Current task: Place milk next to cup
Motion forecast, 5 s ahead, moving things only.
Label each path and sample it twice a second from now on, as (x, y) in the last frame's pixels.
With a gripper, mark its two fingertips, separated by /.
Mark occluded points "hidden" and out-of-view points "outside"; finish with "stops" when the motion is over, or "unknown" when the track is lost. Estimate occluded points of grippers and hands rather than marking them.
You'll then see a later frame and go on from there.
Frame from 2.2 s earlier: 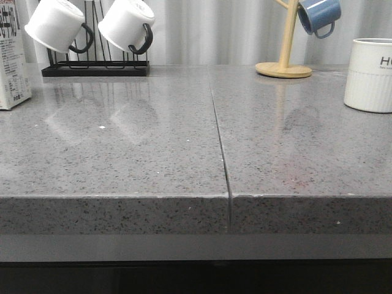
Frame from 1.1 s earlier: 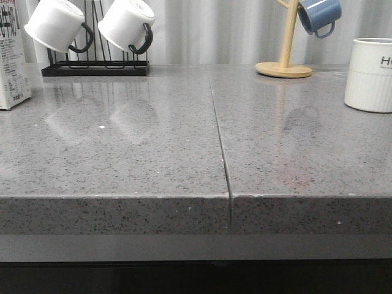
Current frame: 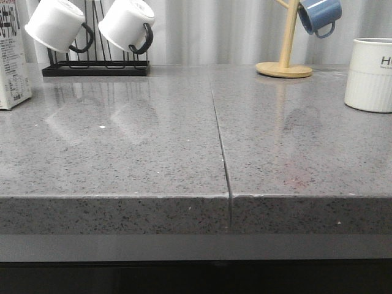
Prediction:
cream HOME mug: (379, 75) (379, 75) (379, 75) (380, 72) (332, 50) (270, 53) (230, 84) stops
robot's right gripper: outside outside outside outside outside (291, 52)/(294, 52) (257, 84)/(260, 84) (254, 88)/(266, 87) (306, 80)/(313, 79) outside outside

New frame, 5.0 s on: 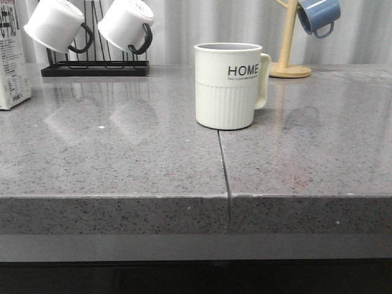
blue and white milk carton: (2, 48) (2, 48) (2, 48) (2, 48) (2, 48) (10, 45) (46, 31) (95, 35) (154, 50) stops
robot's left gripper: outside outside outside outside outside outside/(19, 28) (3, 6)/(35, 7) outside (158, 17)/(190, 17) (151, 18)/(195, 18) outside

